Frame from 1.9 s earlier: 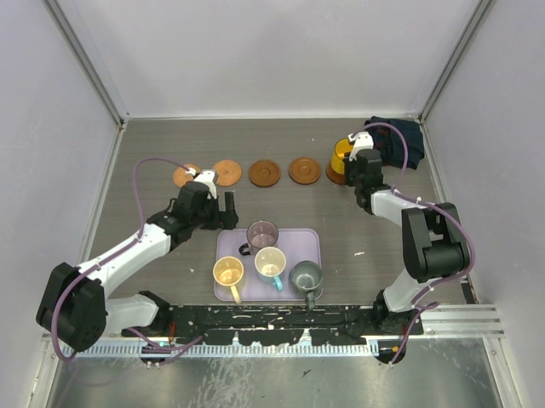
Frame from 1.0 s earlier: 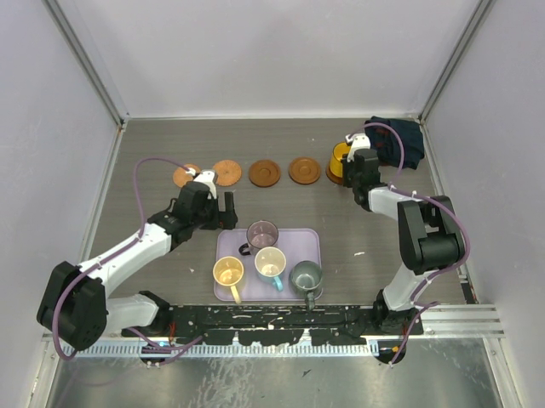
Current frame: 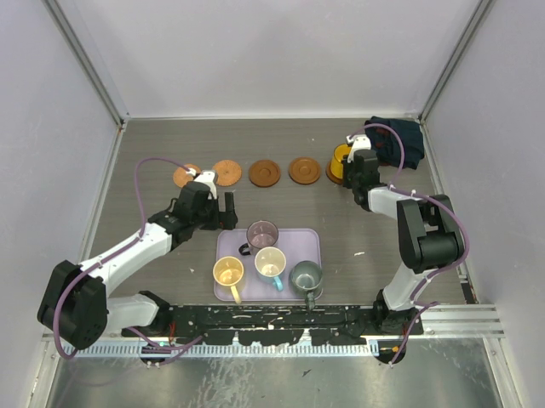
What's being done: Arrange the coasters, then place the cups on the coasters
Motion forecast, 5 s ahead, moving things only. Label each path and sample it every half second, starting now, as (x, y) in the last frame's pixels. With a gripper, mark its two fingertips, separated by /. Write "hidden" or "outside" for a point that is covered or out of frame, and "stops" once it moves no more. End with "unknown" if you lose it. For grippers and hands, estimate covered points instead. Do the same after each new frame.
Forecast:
grey-green mug: (306, 279) (306, 279) (306, 279) (306, 279) (306, 279) (306, 279) (306, 279) (306, 279) (304, 275) (301, 264) (300, 249)
robot's left gripper: (209, 217)/(236, 218) (209, 217)/(236, 218) (209, 217)/(236, 218) (209, 217)/(236, 218) (214, 221)/(240, 227) (220, 234)/(244, 243) (220, 233)/(245, 242) (218, 228)/(244, 236) (215, 227)/(242, 235) stops
robot's right gripper: (346, 174)/(350, 173) (346, 174)/(350, 173) (343, 172)/(353, 172) (345, 172)/(360, 172) (338, 180)/(354, 181) (317, 209)/(331, 209) (309, 241)/(322, 239) (314, 264)/(329, 261) (316, 266)/(323, 265) (317, 254)/(320, 253) (315, 236)/(318, 235)

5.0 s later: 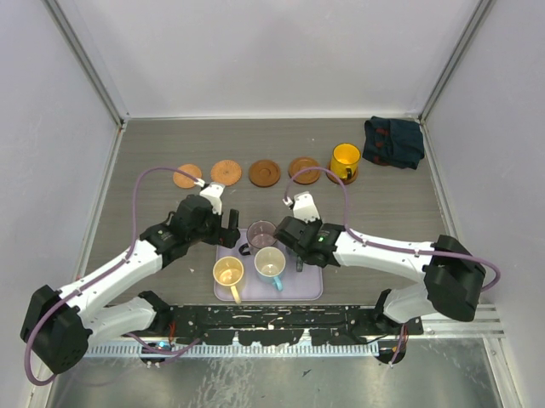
grey-green mug: (300, 247) (301, 246) (301, 246) (303, 243) (305, 241) (305, 241) (305, 241) (305, 238) (304, 232) hidden hidden
robot's left gripper: (212, 226)/(239, 234) (213, 226)/(239, 234) (213, 226)/(239, 234) (213, 226)/(239, 234) (213, 226)/(240, 234) (213, 226)/(240, 234) (213, 227)/(240, 235) (213, 228)/(240, 235) (211, 227)/(238, 233) (211, 226)/(238, 233) (207, 218)/(236, 223)
robot's right gripper: (315, 235)/(318, 234) (309, 226)/(323, 223) (291, 247)/(323, 243) (293, 259)/(320, 255) (308, 264)/(326, 263) (307, 265)/(323, 263) (307, 261)/(313, 260) (307, 259)/(313, 258) (308, 243)/(314, 241) (319, 199)/(325, 198) (316, 176)/(321, 175)

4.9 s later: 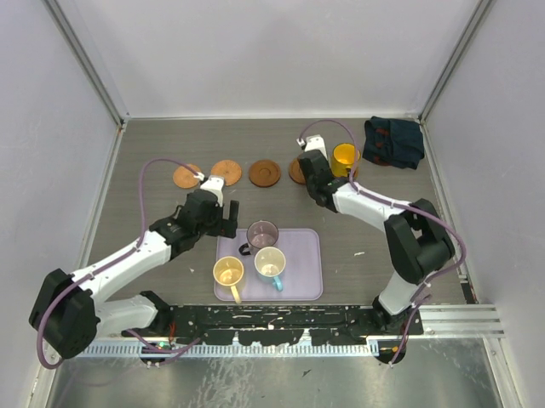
robot's right gripper: (317, 178)/(322, 177) (308, 169)/(313, 168) (307, 170)/(312, 169) (305, 173)/(310, 172) (305, 174)/(310, 173) (305, 175)/(311, 174) (306, 177)/(311, 176) (304, 177)/(311, 176) (305, 181)/(313, 180) (304, 181)/(323, 180) (311, 176)/(337, 177)

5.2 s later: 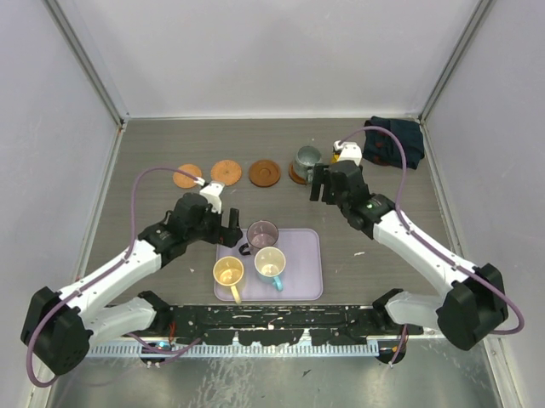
mauve mug with black handle: (261, 237) (261, 237) (261, 237) (260, 222) (259, 207) (259, 182) (264, 167) stops
robot's left gripper: (216, 225)/(241, 233) (228, 244)/(252, 257) (233, 244)/(252, 254) (246, 247)/(249, 248) (248, 221)/(251, 222) (250, 189)/(253, 190) (263, 167)/(267, 167) (261, 166)/(265, 166) (258, 171)/(262, 171) stops
robot's right gripper: (314, 187)/(338, 187) (319, 199)/(342, 200) (317, 203)/(339, 204) (315, 206)/(337, 207) (315, 210)/(337, 211) (312, 218)/(332, 218) (310, 224)/(330, 223) stops

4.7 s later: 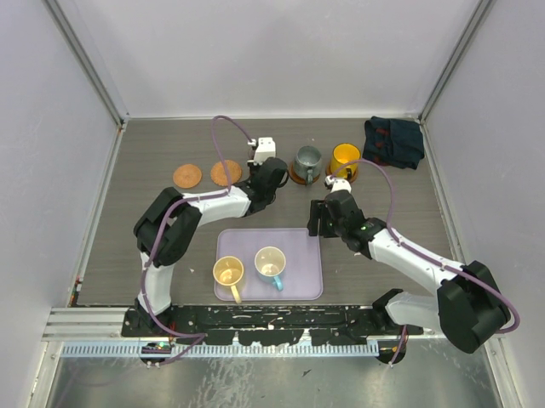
robot's left gripper: (260, 170)/(264, 170) (261, 173)/(264, 172) (261, 173)/(264, 172) (257, 175)/(267, 174) (250, 175)/(272, 173) (225, 178)/(250, 177) (206, 220)/(231, 222) (203, 252)/(225, 252) (207, 271)/(226, 272) (210, 267)/(219, 268) (220, 254)/(224, 255)
robot's right gripper: (308, 226)/(327, 225) (309, 227)/(327, 226) (308, 227)/(327, 226) (307, 228)/(326, 227) (307, 228)/(325, 228) (308, 226)/(327, 224) (286, 244)/(305, 235) (280, 262)/(299, 248) (278, 267)/(297, 252) (277, 267)/(296, 252) (277, 263)/(295, 250)

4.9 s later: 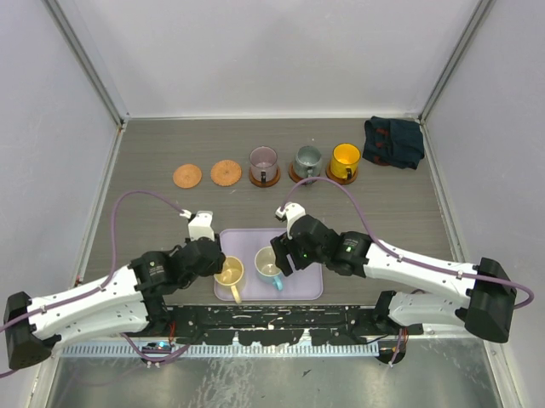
pale yellow mug: (228, 274) (230, 273) (231, 271) (233, 266) (235, 261) stops
light blue mug with white interior: (270, 264) (270, 264) (270, 264) (270, 264) (270, 264) (270, 264) (270, 264) (270, 264) (270, 264) (268, 260) (269, 219)
robot's left gripper: (217, 255)/(224, 256) (220, 253)/(227, 254) (215, 259)/(221, 259) (220, 253)/(223, 254) (223, 238)/(235, 243) (209, 224)/(233, 231) (210, 245)/(231, 253) (201, 254)/(222, 261) (200, 254)/(222, 261) (198, 253)/(221, 259) (191, 245)/(216, 250)
robot's right gripper: (277, 264)/(295, 251) (277, 262)/(295, 249) (275, 262)/(293, 250) (274, 263)/(292, 251) (272, 265)/(288, 253) (270, 260)/(287, 248) (264, 276)/(283, 261) (267, 291)/(288, 277) (271, 281)/(285, 273) (276, 275)/(280, 273) (274, 239)/(278, 238)

